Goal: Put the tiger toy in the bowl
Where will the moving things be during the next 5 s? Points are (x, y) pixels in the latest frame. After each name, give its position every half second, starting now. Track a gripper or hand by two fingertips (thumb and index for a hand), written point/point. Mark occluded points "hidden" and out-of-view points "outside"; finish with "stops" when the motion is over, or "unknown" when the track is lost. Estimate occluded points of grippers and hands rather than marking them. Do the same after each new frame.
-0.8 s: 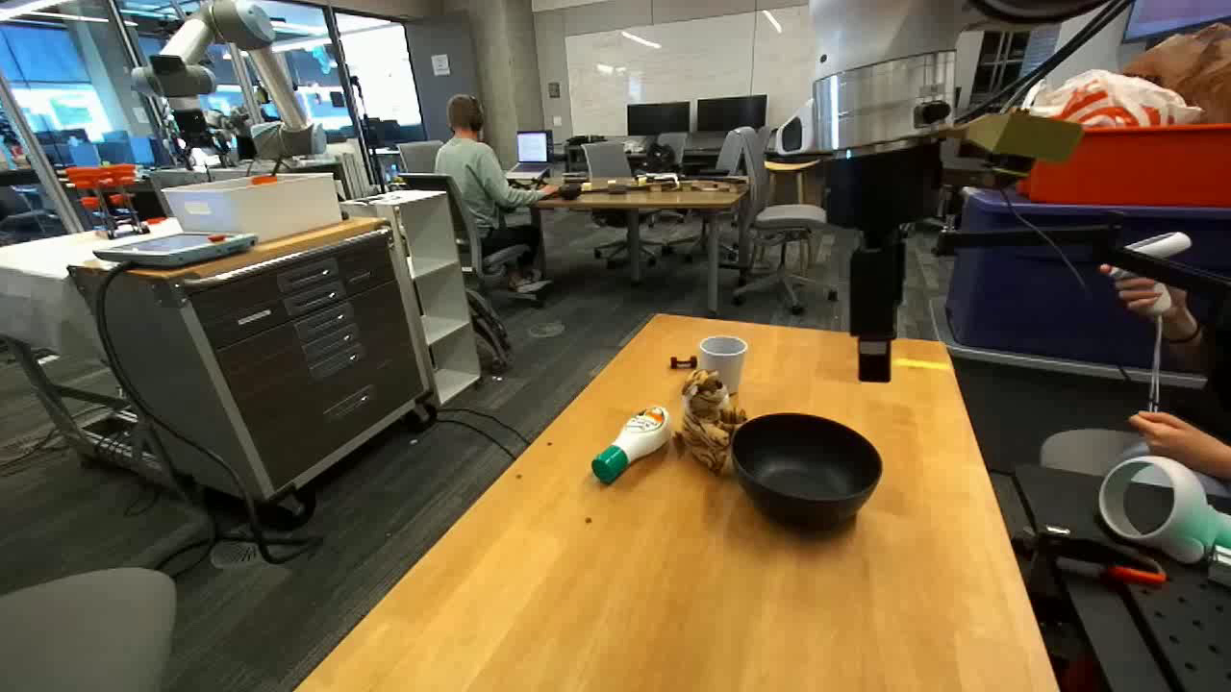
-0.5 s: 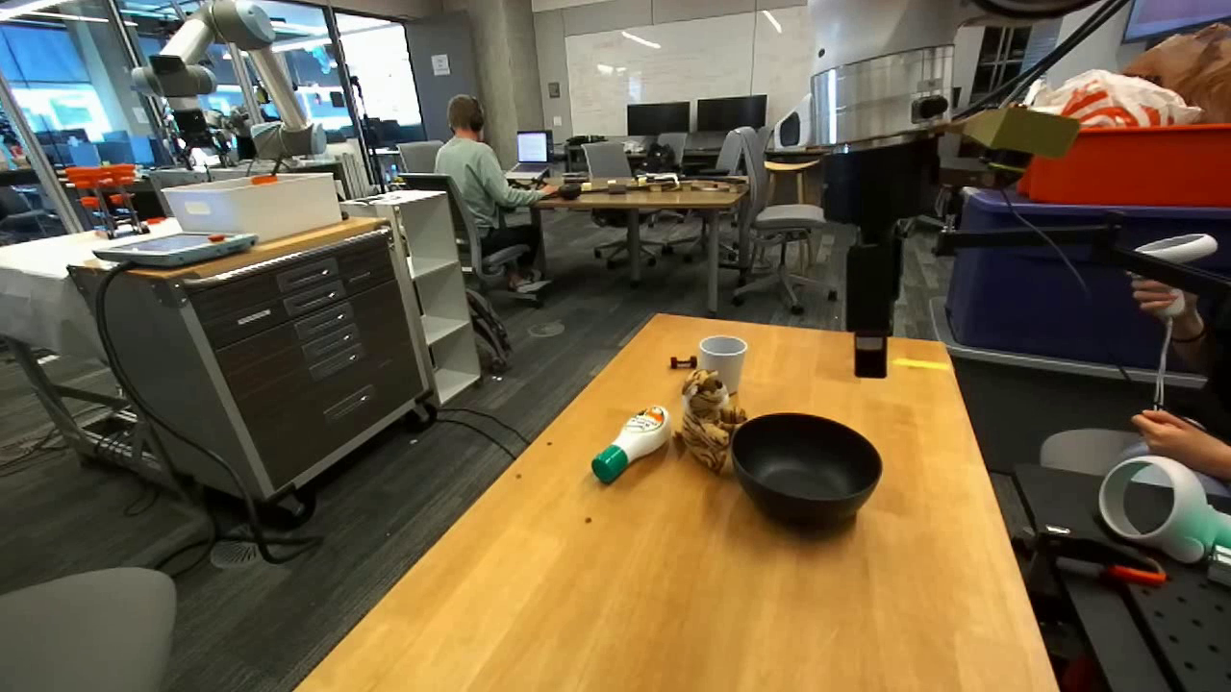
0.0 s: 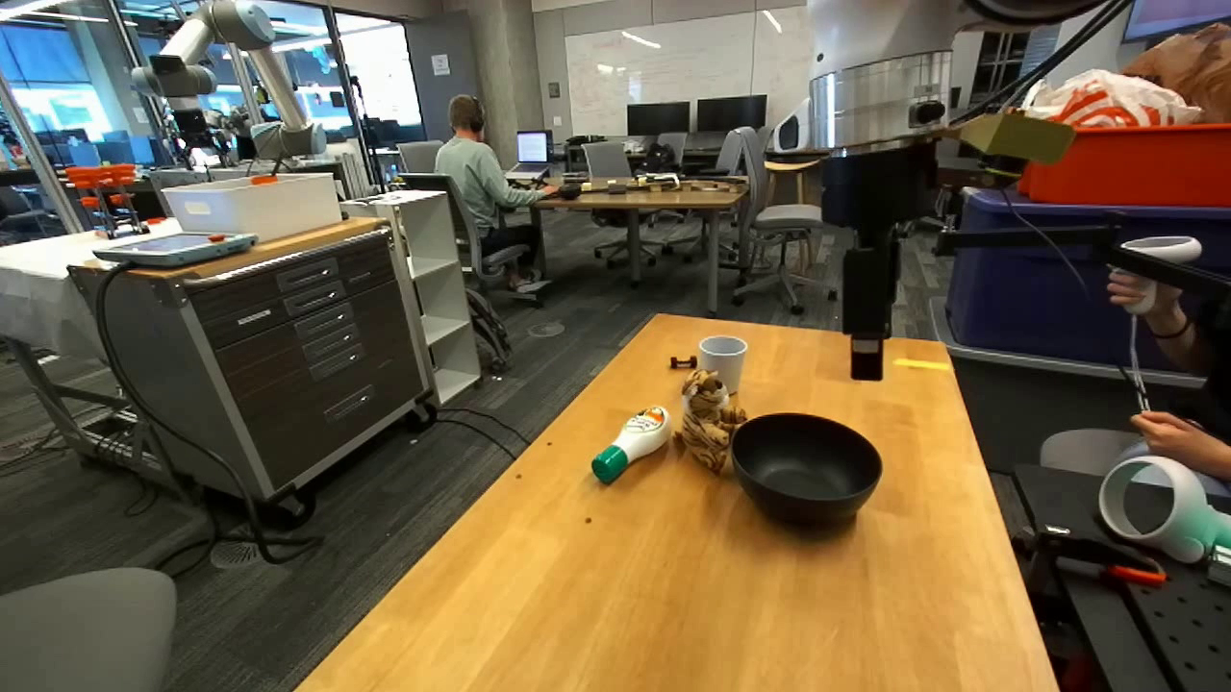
plush tiger toy: (710, 423) (710, 423) (710, 423) (710, 423) (710, 423) (710, 423) (710, 423) (705, 422) (696, 409) (690, 379) (730, 390)
human hand on the left: (1137, 269)/(1110, 275) (1079, 260)/(1050, 253) (1050, 277)/(1024, 278) (1028, 296)/(1003, 303) (1023, 317)/(1000, 323) (1024, 323)/(1001, 329) (1029, 323)/(1005, 329) (1046, 301)/(1019, 306) (1080, 276)/(1051, 280) (1124, 270)/(1095, 272) (1129, 286)/(1100, 286)
gripper: (876, 338)/(867, 377) (826, 318)/(795, 349) (764, 310)/(710, 328) (738, 333)/(678, 347) (721, 348)/(660, 357) (728, 369)/(668, 379) (727, 382)/(678, 393) (708, 392)/(689, 396) (692, 369)/(677, 372) (688, 328)/(673, 330) (740, 339)/(726, 344)

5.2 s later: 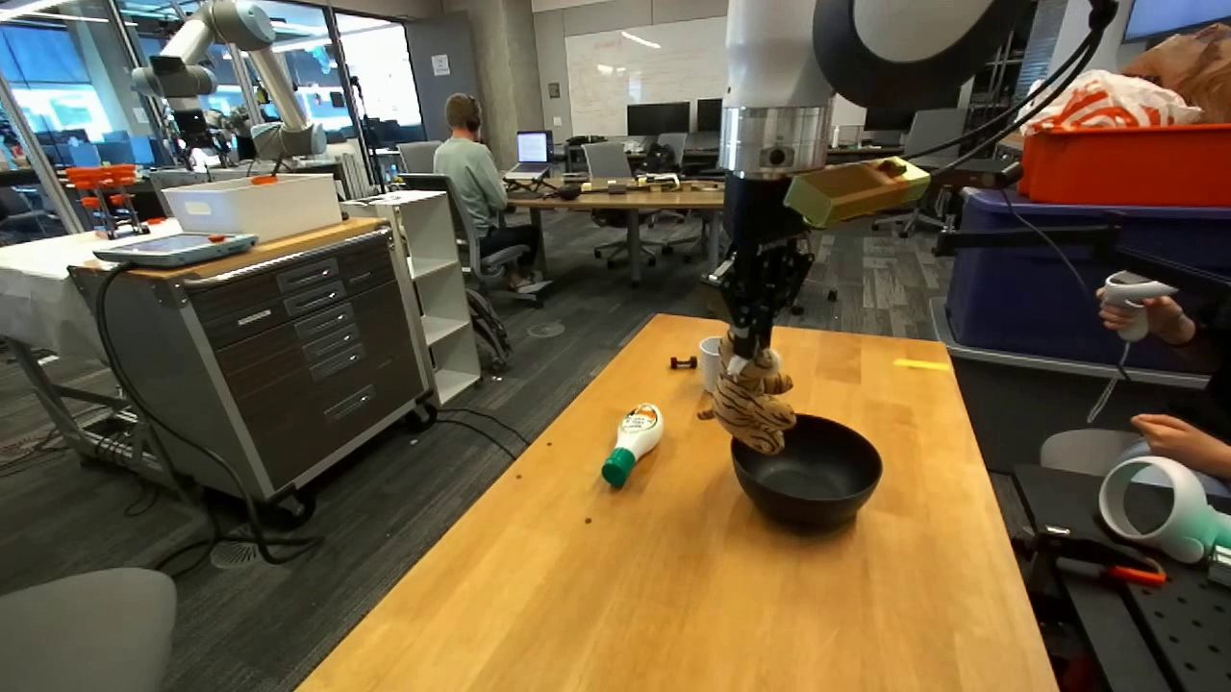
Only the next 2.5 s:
plush tiger toy: (750, 398) (788, 428) (777, 448) stops
human hand on the left: (1127, 294)/(1098, 294) (1116, 335)/(1086, 321) (1116, 344)/(1083, 325) (1123, 317)/(1086, 305) (1126, 271)/(1099, 273) (1131, 269)/(1104, 275)
gripper: (758, 348)/(745, 354) (791, 382)/(780, 390) (786, 402)/(765, 418) (803, 398)/(758, 431) (794, 380)/(746, 409) (802, 350)/(768, 382)

